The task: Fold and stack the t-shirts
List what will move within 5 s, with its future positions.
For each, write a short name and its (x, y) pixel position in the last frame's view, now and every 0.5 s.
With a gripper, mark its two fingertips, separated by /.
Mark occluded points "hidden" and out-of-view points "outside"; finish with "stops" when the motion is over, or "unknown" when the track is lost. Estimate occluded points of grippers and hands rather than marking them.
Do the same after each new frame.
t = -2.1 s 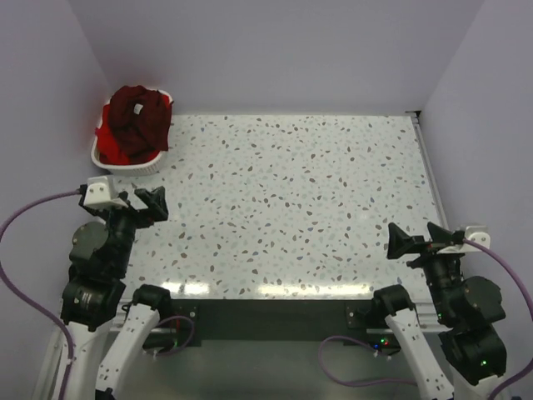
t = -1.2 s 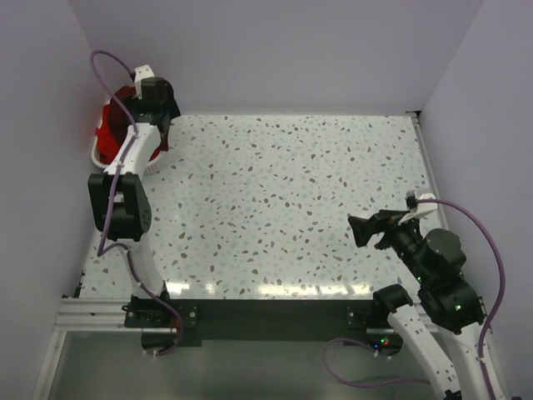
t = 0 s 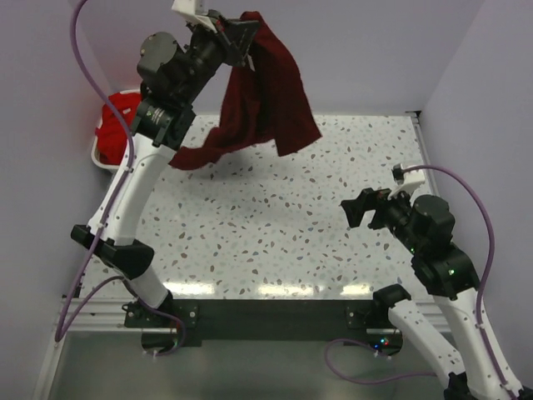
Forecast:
dark maroon t-shirt: (260, 102) (312, 167) (275, 205) (275, 205) (275, 205) (279, 208) (290, 204) (299, 193) (303, 187) stops
robot's left gripper: (253, 19)/(253, 19) (249, 111)/(249, 111) (194, 180)/(194, 180) (192, 175)/(192, 175) (193, 178)/(193, 178) (193, 179)/(193, 179) (194, 176)/(194, 176) (206, 125)/(220, 122) (224, 175)/(245, 175) (259, 212)/(277, 225) (254, 221)/(266, 232)
robot's right gripper: (342, 200)/(371, 194) (351, 200)/(382, 191) (326, 203)/(353, 198) (337, 205)/(359, 210) (341, 206)/(355, 211) (361, 204)/(361, 204) (389, 168)/(389, 168) (372, 109)/(382, 112) (337, 178)/(355, 182) (324, 215)/(340, 218) (325, 214)/(342, 216)

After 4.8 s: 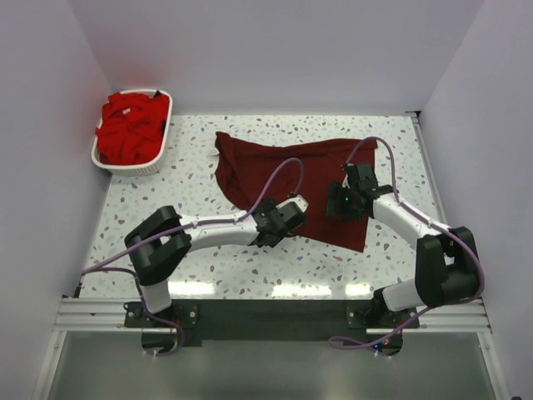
dark maroon t-shirt: (303, 187) (303, 187) (303, 187) (302, 186) (297, 184) (293, 188) (293, 188) (293, 188) (293, 188) (282, 146) (279, 128)
robot's left gripper: (255, 218)/(270, 231) (257, 223)/(267, 233) (258, 225)/(263, 230) (250, 213)/(250, 213) (179, 176)/(179, 176) (182, 209)/(182, 209) (181, 206)/(181, 206) (181, 205)/(181, 205) (181, 204)/(181, 204) (169, 127)/(169, 127) (74, 61)/(74, 61)
robot's right gripper: (325, 214)/(341, 216) (326, 215)/(343, 217) (327, 217)/(343, 220) (331, 219)/(348, 221) (344, 212)/(361, 217) (357, 210)/(375, 216) (352, 238)/(368, 245) (342, 246)/(358, 253) (347, 248)/(347, 248) (365, 137)/(365, 137) (451, 108)/(451, 108)

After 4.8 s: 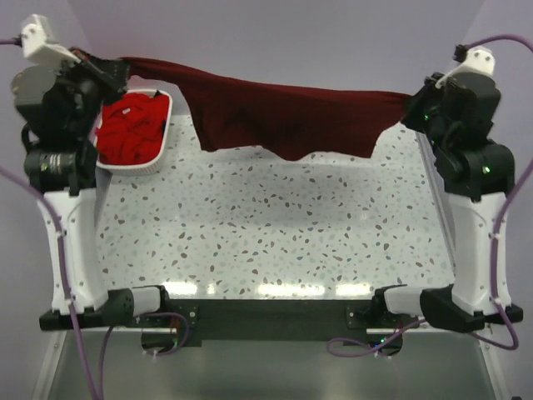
dark maroon t-shirt: (279, 115) (278, 153) (277, 192) (280, 217) (284, 211) (285, 212) (287, 217) stops
robot's left gripper: (122, 60)/(122, 60) (23, 66)/(23, 66) (151, 92)/(151, 92) (201, 144)/(201, 144) (204, 137)/(204, 137) (202, 134)/(202, 134) (208, 175)/(208, 175) (211, 190)/(211, 190) (214, 194)/(214, 194) (216, 187)/(216, 187) (217, 153)/(217, 153)
robot's right gripper: (410, 99)/(410, 99) (507, 126)/(507, 126) (393, 136)/(393, 136) (360, 165)/(360, 165) (364, 148)/(364, 148) (374, 149)/(374, 149) (378, 157)/(378, 157) (377, 165)/(377, 165) (376, 178)/(377, 178) (352, 167)/(376, 170) (288, 192)/(304, 187)

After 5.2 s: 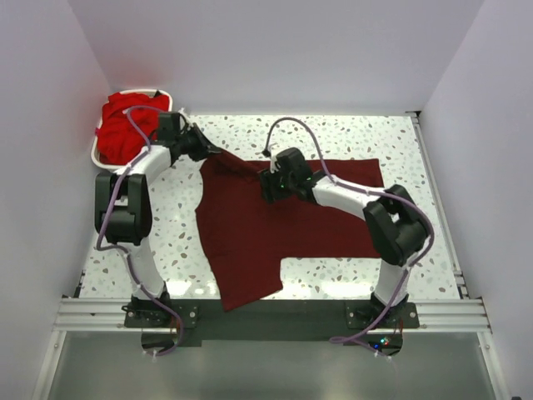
robot's left gripper: (220, 151)/(220, 151) (222, 151)/(222, 151) (222, 150)/(222, 150) (221, 152)/(221, 152) (220, 171)/(220, 171) (220, 204)/(220, 204) (210, 201)/(221, 191) (205, 150)/(218, 142) (207, 158)/(217, 152) (211, 158)/(218, 154) (214, 160)/(216, 159)
robot's right gripper: (263, 196)/(277, 189) (244, 183)/(255, 177) (246, 179)/(252, 176) (249, 179)/(249, 179) (256, 183)/(256, 183) (269, 204)/(269, 204) (267, 207)/(277, 198) (338, 153)/(356, 156) (354, 164)/(369, 171) (358, 160)/(372, 168) (358, 158)/(371, 166)

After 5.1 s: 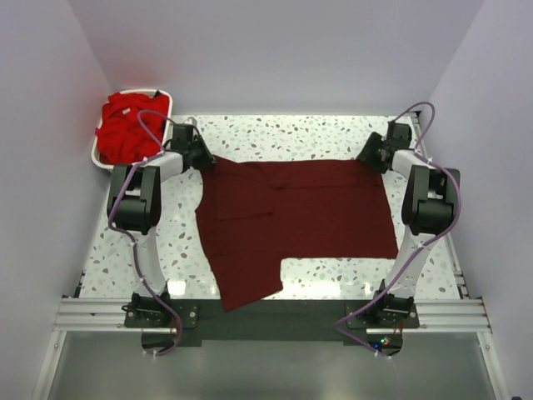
robot's left gripper: (215, 161)/(216, 161) (212, 167)/(212, 167) (206, 171)/(206, 170) (201, 174)/(204, 173) (188, 169)/(194, 165) (197, 197)/(204, 194) (212, 213)/(221, 210) (217, 214)/(224, 212) (221, 215)/(225, 214) (224, 210)/(224, 209) (224, 206)/(225, 206)
robot's right gripper: (358, 157)/(370, 165) (364, 156)/(374, 163) (365, 153)/(375, 160) (367, 154)/(379, 162) (374, 169)/(379, 172) (378, 177)/(383, 181) (319, 176)/(327, 180) (279, 206)/(287, 208) (273, 206)/(280, 208) (271, 207)/(276, 208) (273, 208)/(273, 208)

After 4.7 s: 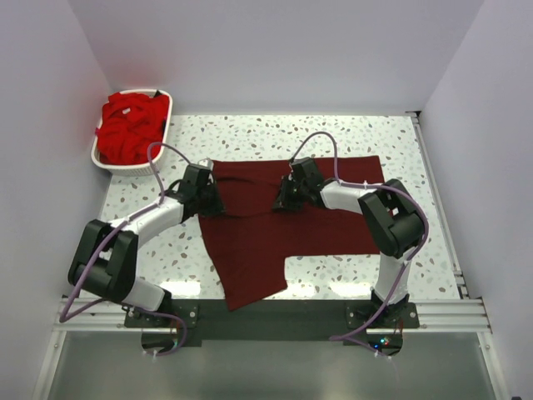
dark maroon t-shirt: (290, 217) (290, 217) (290, 218) (290, 220) (290, 220) (290, 220) (288, 217) (286, 209) (285, 203) stops
robot's left gripper: (224, 209)/(225, 209) (224, 207)/(225, 207) (224, 219)/(225, 219) (227, 224)/(228, 224) (230, 226)/(233, 225) (212, 199)/(222, 192) (214, 170)/(218, 168) (211, 153)/(218, 149) (197, 164)/(218, 156) (194, 229)/(210, 223) (201, 235)/(211, 231)
robot's right gripper: (272, 208)/(274, 208) (274, 207)/(274, 207) (276, 206)/(276, 206) (279, 205)/(279, 205) (280, 209)/(285, 208) (310, 178)/(322, 180) (355, 162)/(364, 167) (360, 148)/(369, 156) (356, 158)/(376, 170) (342, 214)/(366, 220) (345, 222)/(369, 228)

